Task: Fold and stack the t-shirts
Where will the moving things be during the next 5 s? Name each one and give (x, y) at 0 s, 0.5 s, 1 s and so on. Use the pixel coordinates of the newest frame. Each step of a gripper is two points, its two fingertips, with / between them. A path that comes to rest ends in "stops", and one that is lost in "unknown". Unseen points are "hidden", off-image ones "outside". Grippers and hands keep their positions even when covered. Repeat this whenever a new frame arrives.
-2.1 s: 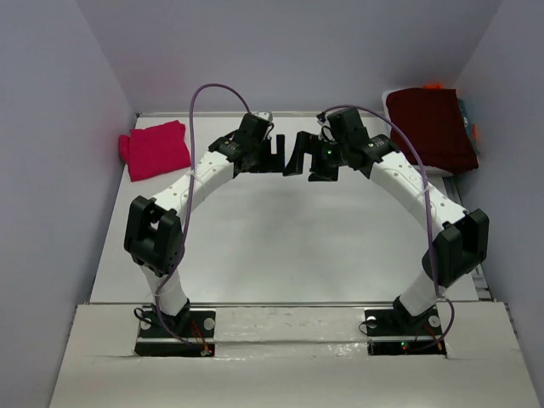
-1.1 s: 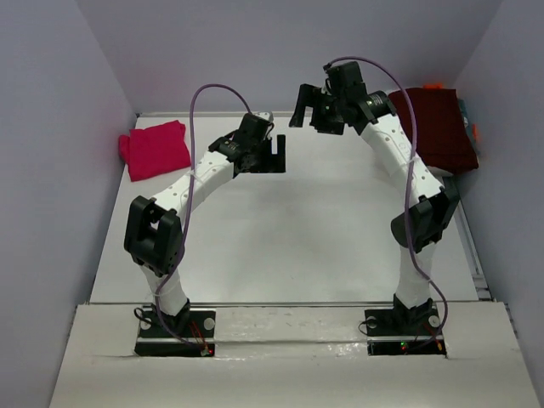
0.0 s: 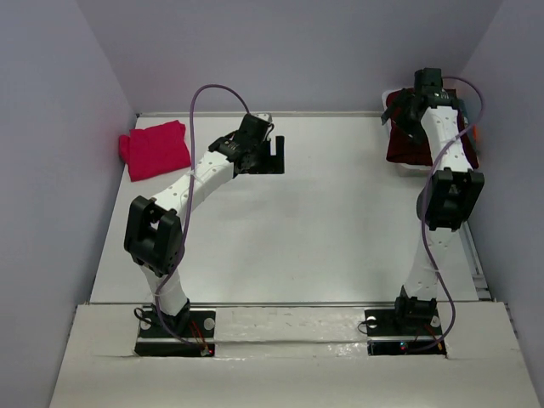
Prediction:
dark maroon t-shirt: (430, 130) (430, 130) (430, 130) (430, 130) (430, 130) (430, 130) (430, 130) (430, 130) (430, 130) (429, 129) (404, 160)
robot's right gripper: (387, 123)/(408, 139) (418, 123)/(437, 143) (409, 144)/(428, 162) (410, 138)/(426, 154) (405, 145)/(421, 161) (405, 138)/(420, 156) (400, 144)/(414, 159) (404, 135)/(416, 148) (403, 139)/(413, 150) (405, 147)/(405, 147) (377, 129)/(377, 129)

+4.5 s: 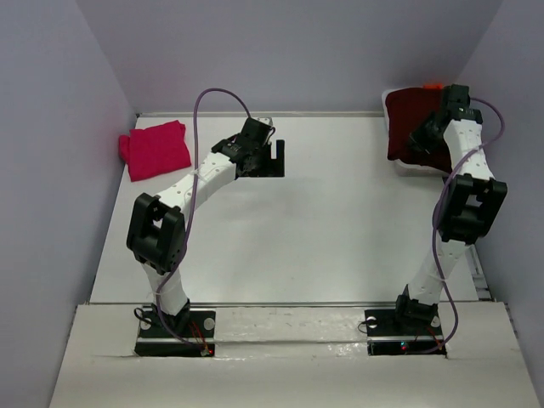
dark maroon t-shirt: (429, 129) (404, 161) (378, 193) (354, 217) (339, 209) (334, 205) (329, 200) stops
robot's left gripper: (256, 174)/(282, 174) (256, 174)/(282, 174) (255, 175)/(281, 174) (246, 178)/(272, 175) (222, 158)/(249, 150) (220, 164)/(247, 156) (220, 164)/(247, 156) (224, 168)/(251, 161) stops
robot's right gripper: (405, 146)/(405, 146) (379, 132)/(379, 132) (379, 176)/(379, 176) (329, 194)/(329, 194) (292, 156)/(292, 156) (308, 156)/(308, 156) (316, 187)/(341, 190) (328, 205)/(354, 211) (329, 222)/(342, 225) (321, 223)/(338, 228) (322, 212)/(329, 214)

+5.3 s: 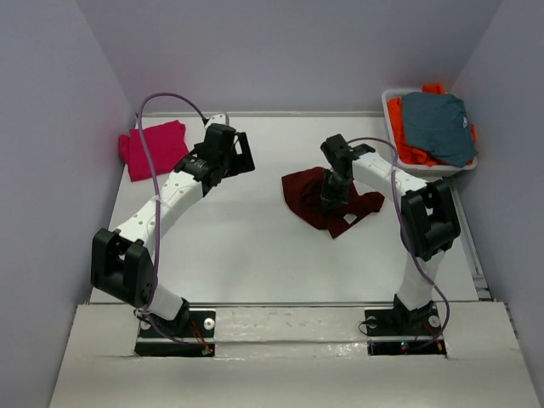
dark maroon t-shirt: (328, 200) (328, 187) (344, 163) (349, 185) (350, 179) (350, 178) (349, 178) (349, 177) (353, 182) (351, 182) (349, 184)
robot's left gripper: (222, 168)/(249, 162) (223, 169)/(250, 163) (241, 177)/(266, 173) (261, 180)/(285, 178) (268, 180)/(291, 178) (314, 188)/(327, 184) (320, 196)/(330, 193) (329, 184)/(331, 183) (312, 181)/(324, 180) (306, 178)/(321, 178) (304, 186)/(320, 188)
robot's right gripper: (325, 209)/(325, 209) (330, 163)/(330, 163) (351, 116)/(351, 116) (352, 133)/(352, 133) (360, 127)/(360, 127) (364, 125)/(364, 125) (366, 128)/(366, 128) (365, 128)/(365, 128) (364, 129)/(364, 129) stops

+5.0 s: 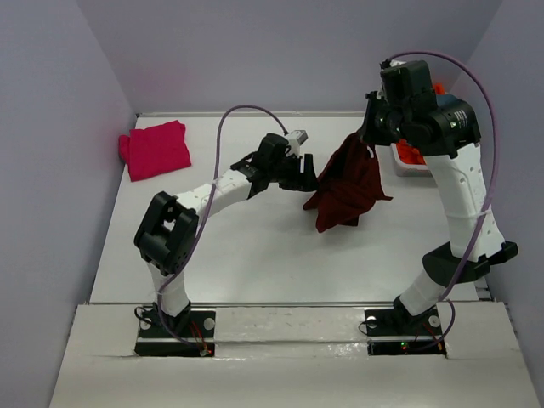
dark maroon t-shirt: (348, 184) (346, 186) (338, 187) (336, 180) (334, 173) (341, 170) (354, 184) (348, 176) (324, 162) (307, 152) (301, 181)
robot's left gripper: (304, 184)/(320, 186) (307, 158)/(324, 162) (307, 161)/(323, 166) (310, 162)/(326, 167) (313, 172)/(328, 177) (309, 165)/(314, 167) (313, 141)/(313, 141) (309, 142)/(309, 142) (293, 109)/(293, 109) (262, 90)/(262, 90) (250, 104)/(250, 104)
robot's right gripper: (361, 133)/(361, 133) (358, 135)/(358, 135) (350, 136)/(350, 136) (345, 131)/(345, 131) (344, 124)/(344, 124) (354, 130)/(354, 130) (358, 133)/(358, 133) (360, 134)/(360, 134) (359, 134)/(359, 134) (370, 128)/(370, 128) (374, 125)/(374, 125)

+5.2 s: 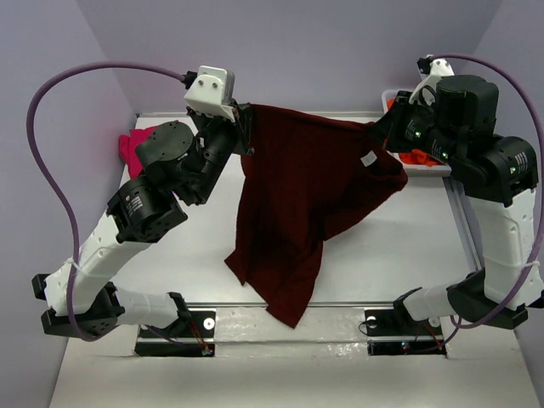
dark maroon t-shirt: (298, 194) (294, 189) (302, 204) (310, 221) (310, 230) (308, 235) (307, 240) stops
robot's left gripper: (249, 103)/(249, 103) (241, 104)/(241, 104) (261, 110)/(261, 110) (293, 144)/(293, 144) (315, 143)/(315, 143) (310, 167)/(325, 170) (260, 191)/(280, 194) (229, 255)/(249, 256) (218, 276)/(237, 276) (225, 275)/(243, 278) (230, 272)/(247, 277)
robot's right gripper: (371, 126)/(371, 126) (367, 126)/(367, 126) (379, 157)/(379, 157) (375, 185)/(375, 185) (376, 194)/(376, 194) (375, 199)/(375, 199) (373, 206)/(373, 206) (366, 205)/(366, 205) (365, 209)/(365, 209) stops

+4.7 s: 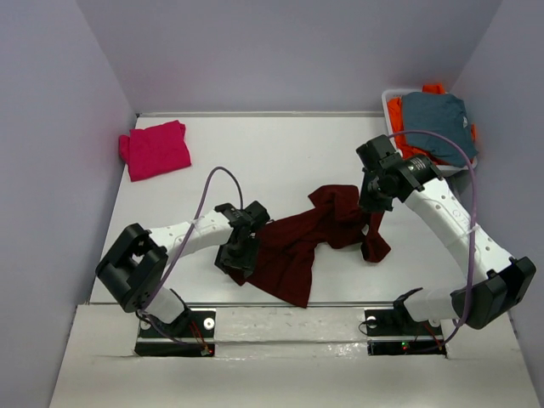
dark maroon t-shirt: (307, 241) (307, 241) (307, 241) (308, 240) (306, 238) (291, 227) (270, 205) (272, 188) (283, 183) (288, 173) (293, 163)
robot's left gripper: (228, 272)/(245, 276) (233, 277)/(248, 282) (240, 281)/(242, 281) (243, 265)/(243, 265) (232, 224)/(232, 224) (208, 195)/(208, 195) (203, 156)/(203, 156) (194, 147)/(194, 147) (195, 148)/(195, 148) (196, 154)/(196, 154) (196, 155)/(196, 155)
robot's right gripper: (366, 209)/(366, 209) (367, 210)/(367, 210) (368, 211)/(368, 211) (368, 214)/(368, 214) (368, 231)/(368, 231) (365, 235)/(365, 235) (358, 215)/(358, 215) (374, 173)/(374, 173) (388, 150)/(388, 150) (383, 120)/(383, 120) (373, 91)/(373, 91)

